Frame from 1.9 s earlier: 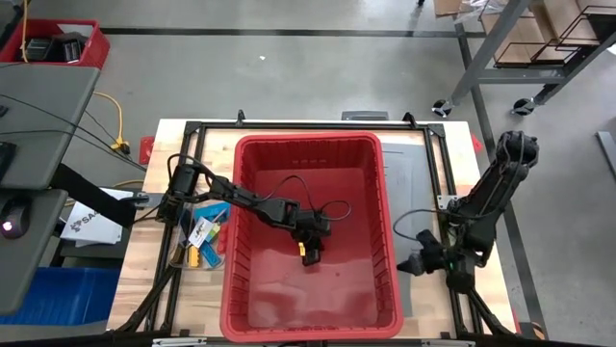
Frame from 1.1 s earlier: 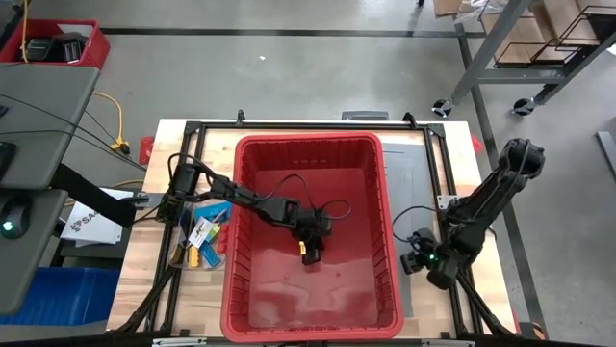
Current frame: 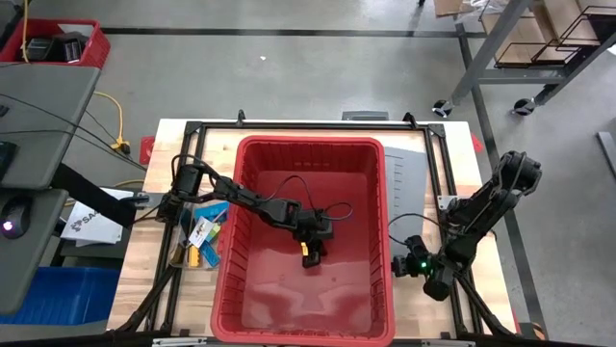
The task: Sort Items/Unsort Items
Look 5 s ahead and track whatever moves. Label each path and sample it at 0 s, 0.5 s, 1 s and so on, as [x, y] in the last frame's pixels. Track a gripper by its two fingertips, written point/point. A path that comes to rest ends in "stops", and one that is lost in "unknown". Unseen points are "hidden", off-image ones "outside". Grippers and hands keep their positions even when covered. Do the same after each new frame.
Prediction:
large red plastic bin: [306, 241] [294, 238] [292, 233] [294, 231] [294, 231] [297, 234] [302, 238] [301, 238] [300, 237] [294, 237] [290, 234]
grey slotted divider sheet: [373, 235] [367, 235] [373, 235] [379, 235] [379, 235] [383, 236] [381, 238] [371, 239] [367, 238] [375, 237] [390, 235]
robot's left gripper: [320, 255]/[320, 255] [322, 255]/[322, 255] [313, 224]/[313, 227] [312, 198]/[313, 204] [314, 249]/[314, 249] [315, 265]/[315, 265] [316, 263]/[316, 263] [316, 262]/[316, 262] [322, 263]/[322, 264] [305, 246]/[306, 253] [304, 229]/[306, 237]
robot's right gripper: [381, 267]/[384, 267] [373, 269]/[373, 269] [393, 264]/[393, 264] [420, 236]/[420, 236] [405, 258]/[407, 257] [403, 263]/[410, 260] [395, 280]/[401, 275] [381, 271]/[383, 269] [377, 269]/[377, 269] [389, 270]/[389, 270] [412, 244]/[412, 244]

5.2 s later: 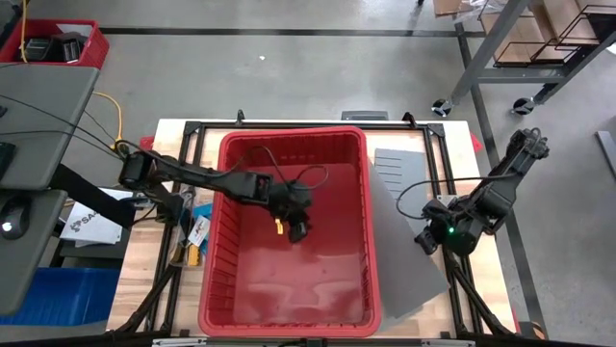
large red plastic bin: [291, 232] [293, 232] [294, 232] [294, 232] [296, 231] [300, 229] [304, 227] stops
robot's left gripper: [310, 219]/[313, 227] [324, 219]/[326, 227] [315, 204]/[320, 210] [318, 207]/[323, 213] [318, 206]/[323, 212] [318, 205]/[323, 211] [318, 204]/[323, 211] [318, 225]/[320, 228] [321, 242]/[321, 242] [321, 250]/[321, 250] [323, 253]/[323, 253]
robot's right gripper: [415, 241]/[415, 241] [418, 241]/[418, 241] [422, 244]/[422, 244] [382, 208]/[382, 208] [361, 170]/[361, 170] [378, 178]/[378, 178] [396, 175]/[396, 175] [404, 215]/[404, 215] [420, 270]/[424, 268] [415, 274]/[426, 272] [411, 274]/[420, 272]

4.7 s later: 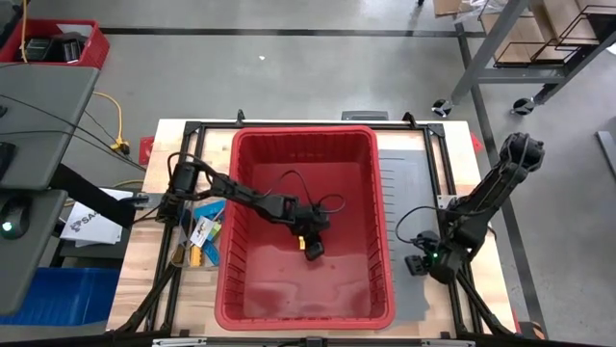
large red plastic bin: [304, 227] [311, 230] [311, 230] [311, 230] [311, 230] [313, 229] [313, 229] [314, 223] [316, 212] [309, 211] [304, 214]
grey slotted divider sheet: [398, 237] [402, 238] [402, 238] [402, 238] [400, 237] [394, 232] [394, 232] [393, 226] [391, 217] [382, 214] [374, 212]
grey slotted divider sheet: [406, 206] [406, 206] [406, 206] [406, 206] [405, 205] [404, 204] [404, 204] [404, 202] [403, 197] [395, 196] [386, 194]
grey slotted divider sheet: [388, 240] [393, 240] [393, 240] [393, 240] [392, 238] [388, 234] [388, 234] [387, 229] [385, 219] [377, 218] [368, 217]
robot's left gripper: [321, 252]/[321, 252] [324, 252]/[324, 252] [323, 252]/[323, 252] [323, 252]/[323, 252] [323, 251]/[323, 251] [325, 251]/[325, 251] [324, 253]/[324, 253] [327, 236]/[327, 236] [329, 226]/[329, 226] [325, 227]/[325, 227] [330, 228]/[330, 229]
robot's right gripper: [414, 274]/[425, 272] [403, 271]/[411, 269] [423, 268]/[433, 265] [413, 273]/[423, 269] [398, 269]/[407, 267] [382, 253]/[386, 252] [394, 238]/[401, 237] [388, 223]/[397, 225] [394, 217]/[403, 219] [381, 215]/[388, 218] [377, 214]/[377, 214]

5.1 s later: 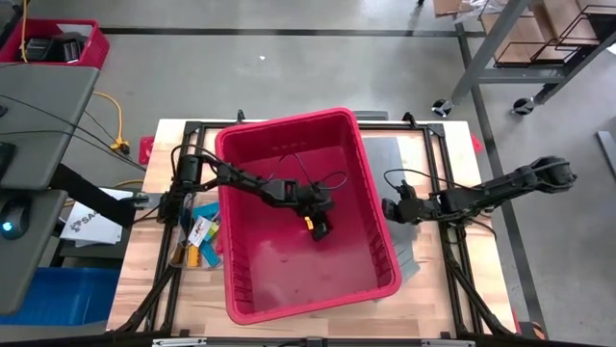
grey slotted divider sheet: [372, 211] [380, 212] [398, 212] [405, 208] [396, 215] [386, 218] [390, 214] [406, 193] [400, 159] [372, 179] [373, 179]
grey slotted divider sheet: [384, 194] [389, 194] [398, 194] stops
grey slotted divider sheet: [367, 217] [371, 219] [377, 223] [377, 224] stops
robot's left gripper: [330, 228]/[331, 229] [323, 223]/[325, 228] [319, 216]/[321, 222] [322, 208]/[323, 214] [321, 211]/[322, 218] [324, 210]/[325, 217] [326, 209]/[326, 216] [327, 181]/[325, 189] [271, 136]/[268, 146] [267, 154]/[267, 164] [237, 166]/[238, 168]
robot's right gripper: [376, 215]/[377, 215] [383, 217]/[383, 217] [407, 207]/[407, 207] [415, 198]/[415, 198] [397, 209]/[397, 209] [380, 212]/[382, 211] [374, 219]/[378, 217] [405, 191]/[405, 191] [406, 151]/[406, 151] [371, 184]/[371, 184] [371, 171]/[371, 171]

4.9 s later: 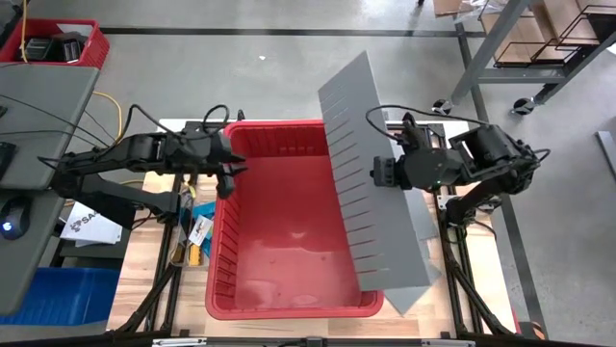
large red plastic bin: [295, 220] [304, 221] [312, 223] [321, 225] stops
grey slotted divider sheet: [372, 179] [376, 179] [380, 179] [384, 179] [387, 211] [384, 213] [376, 208] [368, 218] [367, 215] stops
grey slotted divider sheet: [376, 227] [381, 234] [385, 240] [390, 246] stops
robot's left gripper: [244, 161]/[247, 166] [203, 164]/[203, 164] [223, 187]/[223, 187] [243, 192]/[243, 192] [240, 177]/[240, 177] [237, 161]/[237, 161] [251, 146]/[251, 146] [252, 132]/[252, 132] [256, 128]/[256, 128] [260, 129]/[260, 129] [265, 141]/[265, 141]
robot's right gripper: [371, 173]/[371, 173] [371, 169]/[371, 169] [384, 160]/[384, 160] [382, 175]/[382, 175] [375, 210]/[375, 210] [385, 202]/[385, 202] [382, 201]/[382, 201] [366, 208]/[366, 208] [367, 204]/[367, 204] [367, 201]/[367, 201] [369, 208]/[369, 208]

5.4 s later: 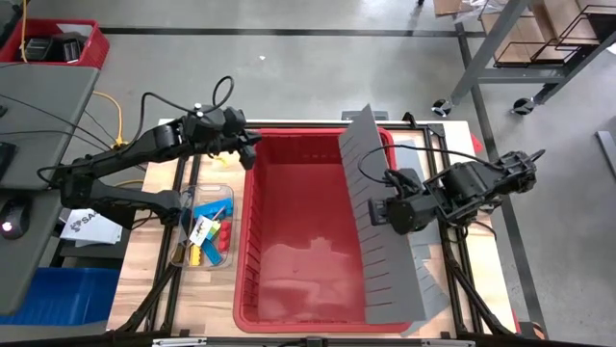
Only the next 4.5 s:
grey slotted divider sheet: [380, 220] [381, 215] [388, 211] [379, 212] [370, 212] [362, 212] [346, 198] [316, 184] [306, 179] [300, 175]
robot's left gripper: [263, 136]/[263, 136] [266, 139]/[266, 139] [296, 132]/[297, 136] [306, 116]/[304, 132] [297, 121]/[293, 134] [297, 132]/[294, 136] [278, 127]/[278, 127] [266, 122]/[266, 123] [266, 119]/[266, 119] [260, 119]/[260, 119]
robot's right gripper: [382, 215]/[382, 215] [378, 209]/[378, 209] [379, 209]/[379, 209] [376, 211]/[376, 211] [370, 211]/[370, 211] [365, 214]/[365, 214] [355, 208]/[361, 198] [385, 224]/[391, 214] [373, 230]/[383, 220] [358, 214]/[364, 202]

